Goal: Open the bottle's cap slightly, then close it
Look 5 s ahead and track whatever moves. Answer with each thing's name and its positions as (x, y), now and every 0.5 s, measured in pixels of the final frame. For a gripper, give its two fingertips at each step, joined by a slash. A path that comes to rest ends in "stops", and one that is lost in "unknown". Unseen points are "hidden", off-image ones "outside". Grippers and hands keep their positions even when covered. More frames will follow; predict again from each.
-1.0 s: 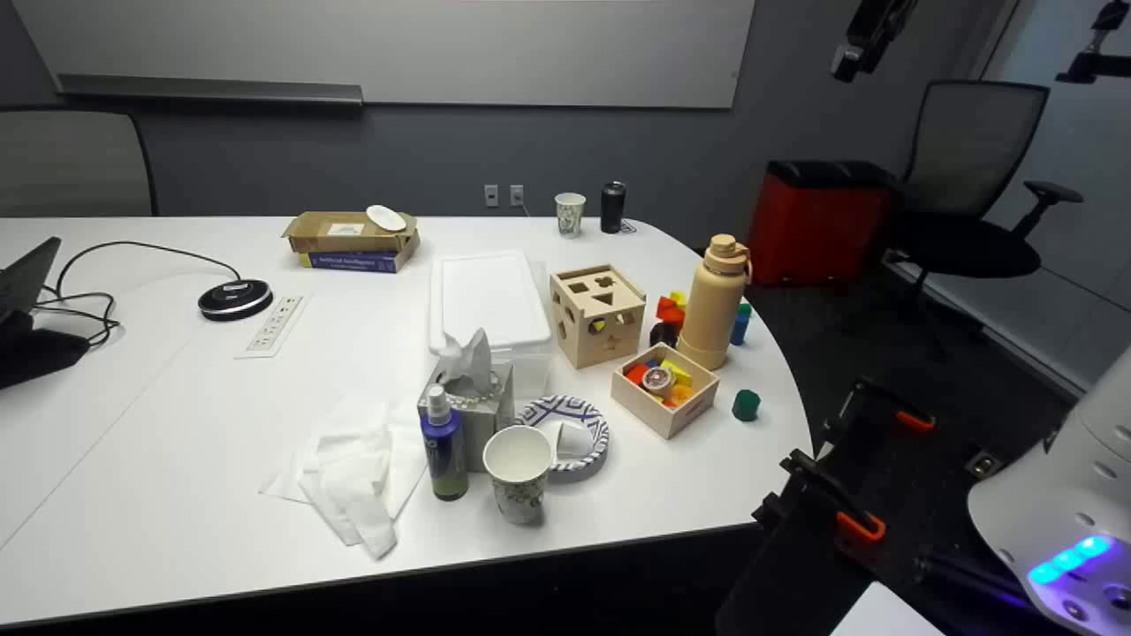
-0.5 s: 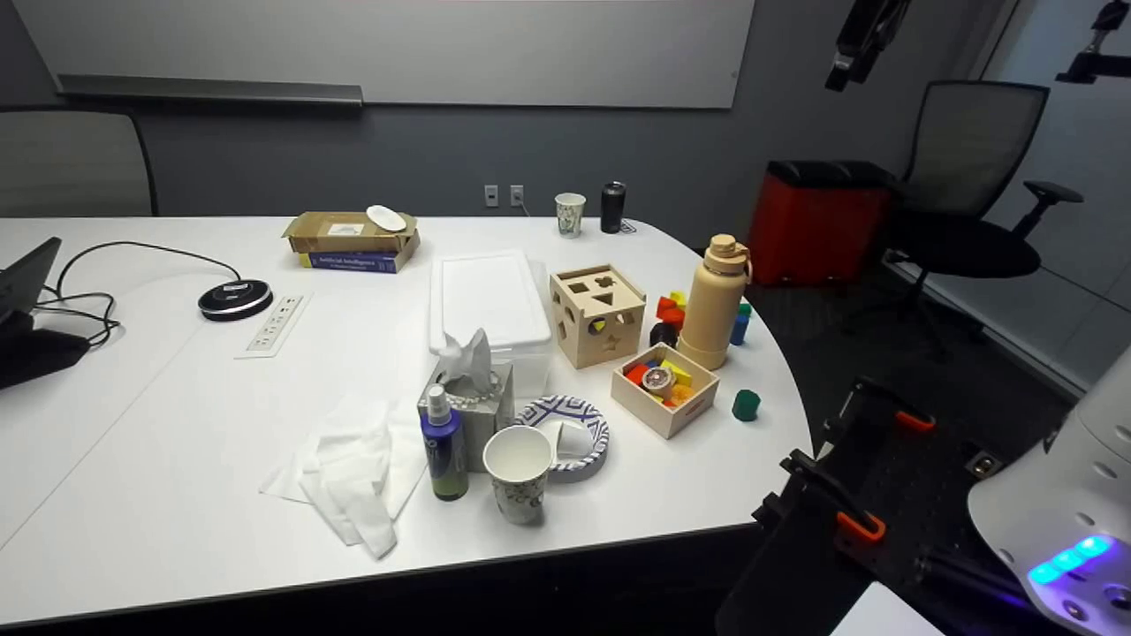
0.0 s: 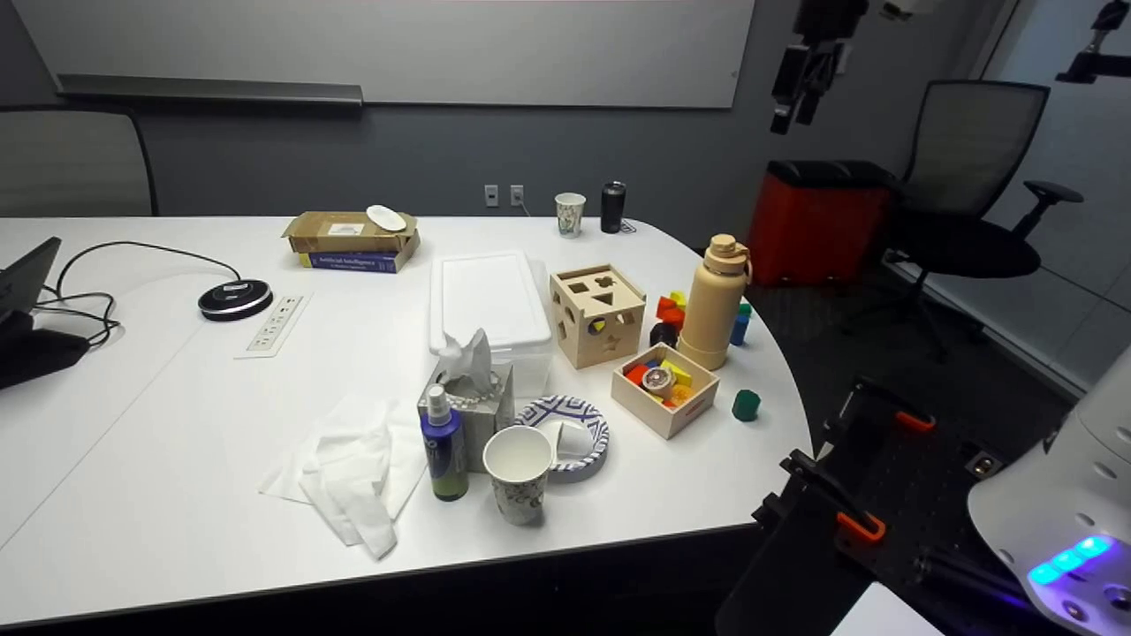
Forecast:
gripper: (802, 122)/(779, 131) (762, 179)/(740, 194) (752, 216)/(731, 233) (745, 230)/(725, 247) (732, 241)/(719, 253) (726, 241)/(717, 250) (729, 238)/(722, 249) (725, 239)/(721, 251) (726, 239)/(719, 250) (728, 240)/(715, 250) (727, 243)/(710, 250)

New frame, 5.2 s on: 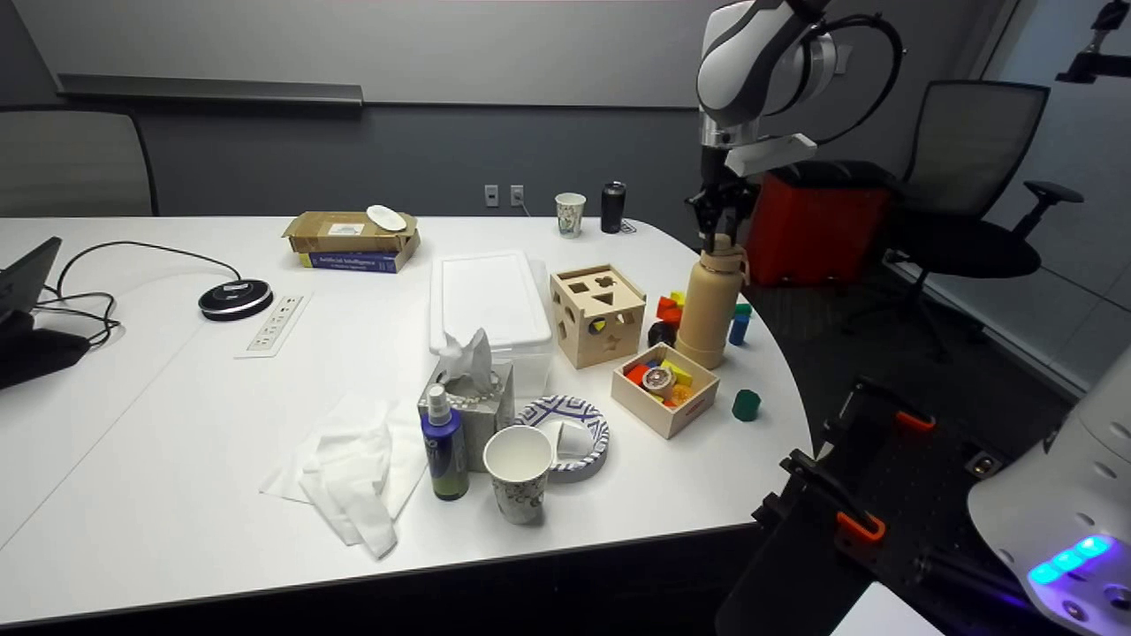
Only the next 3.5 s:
gripper: (728, 243)/(709, 250) (728, 244)/(706, 248) (723, 243)/(700, 245) (723, 245)/(698, 246) (737, 264)/(695, 267) (736, 266)/(686, 267) (736, 266)/(686, 267) (748, 255)/(696, 257)

